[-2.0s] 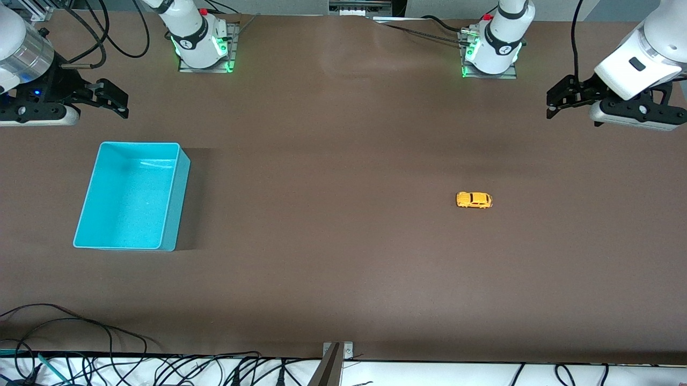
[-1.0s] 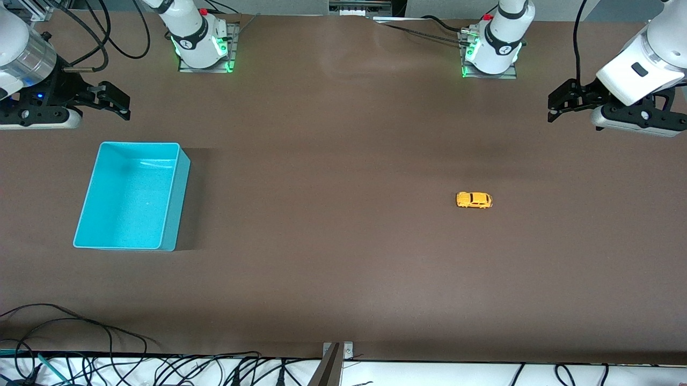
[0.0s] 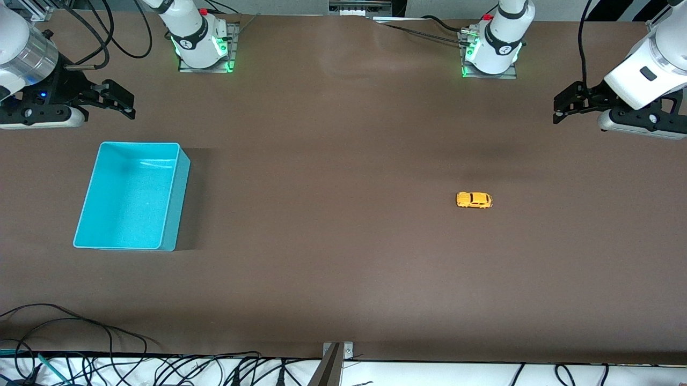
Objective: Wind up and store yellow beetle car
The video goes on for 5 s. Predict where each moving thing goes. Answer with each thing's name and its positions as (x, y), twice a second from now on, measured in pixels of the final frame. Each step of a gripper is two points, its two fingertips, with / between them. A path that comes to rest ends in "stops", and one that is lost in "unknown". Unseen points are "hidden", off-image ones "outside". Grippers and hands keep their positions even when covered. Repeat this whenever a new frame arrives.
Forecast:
robot's left gripper: (557, 119)/(601, 126) (558, 119)/(602, 126) (558, 119)/(602, 126) (558, 119)/(602, 126) (558, 119)/(602, 126) (558, 119)/(602, 126) (557, 120)/(601, 128) (551, 119)/(594, 130) (552, 140)/(585, 164) (510, 163)/(531, 189) (487, 177)/(499, 203)

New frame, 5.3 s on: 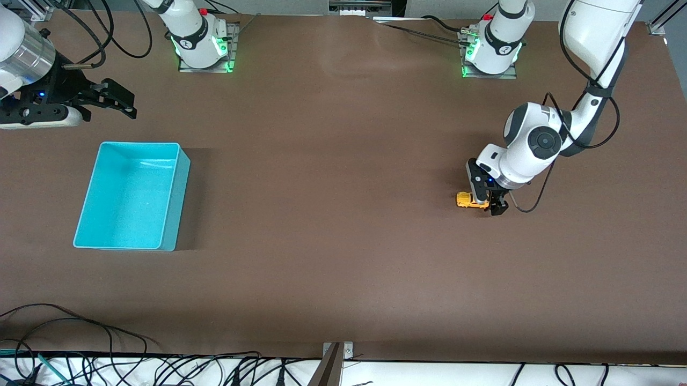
yellow beetle toy car: (473, 199) (473, 199) (475, 200) (477, 200) (487, 202) (506, 203) (519, 204) (524, 204) (529, 205) (473, 202) (375, 197)
robot's left gripper: (480, 183)/(487, 210) (476, 184)/(481, 210) (475, 191)/(477, 207) (475, 194)/(477, 206) (488, 196)/(489, 208) (509, 198)/(511, 210) (524, 199)/(526, 211) (529, 200)/(531, 212) (532, 200)/(534, 212) (535, 198)/(538, 216) (545, 194)/(548, 222)

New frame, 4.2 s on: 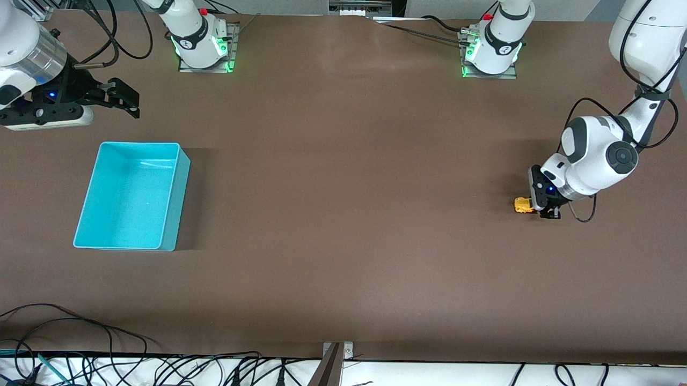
yellow beetle toy car: (531, 205) (434, 200) (337, 196) (239, 191) (213, 191) stops
robot's left gripper: (534, 200)/(536, 213) (538, 195)/(542, 219) (547, 191)/(551, 220) (569, 179)/(577, 209) (593, 168)/(609, 199) (596, 146)/(624, 174) (563, 124)/(600, 143) (564, 130)/(608, 142) (568, 125)/(614, 135) (565, 125)/(609, 131) (564, 120)/(608, 126)
robot's right gripper: (92, 119)/(136, 114) (92, 119)/(136, 114) (92, 119)/(136, 115) (93, 119)/(136, 115) (93, 120)/(137, 116) (96, 122)/(139, 118) (112, 142)/(153, 137) (133, 161)/(171, 155) (153, 177)/(189, 169) (185, 191)/(214, 175) (187, 200)/(204, 175)

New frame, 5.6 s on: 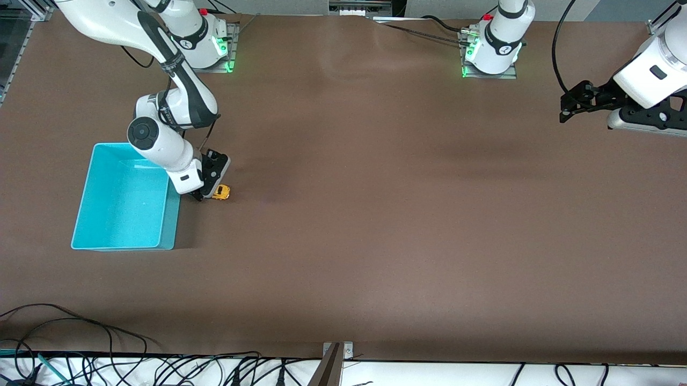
yellow beetle toy car: (213, 191) (213, 191) (213, 191) (210, 191) (201, 185) (177, 175) (149, 165) (128, 167) (125, 173) stops
robot's right gripper: (210, 195)/(223, 171) (213, 201)/(224, 176) (214, 200)/(223, 178) (210, 199)/(215, 186) (201, 194)/(206, 180) (182, 183)/(186, 167) (149, 175)/(150, 159) (122, 172)/(118, 157) (132, 183)/(126, 171) stops

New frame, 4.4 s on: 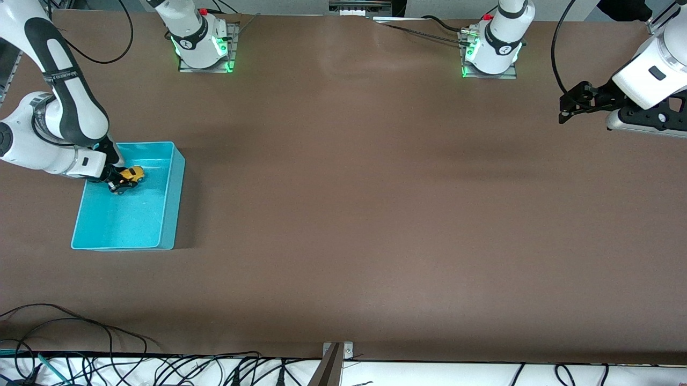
robot's right gripper: (135, 185)/(128, 173) (135, 182)/(129, 170) (136, 183)/(126, 163) (123, 190)/(113, 166) (110, 189)/(107, 161) (114, 184)/(120, 152) (119, 177)/(135, 143) (121, 159)/(156, 134) (85, 144)/(129, 135) (69, 140)/(112, 138) (66, 134)/(110, 132)

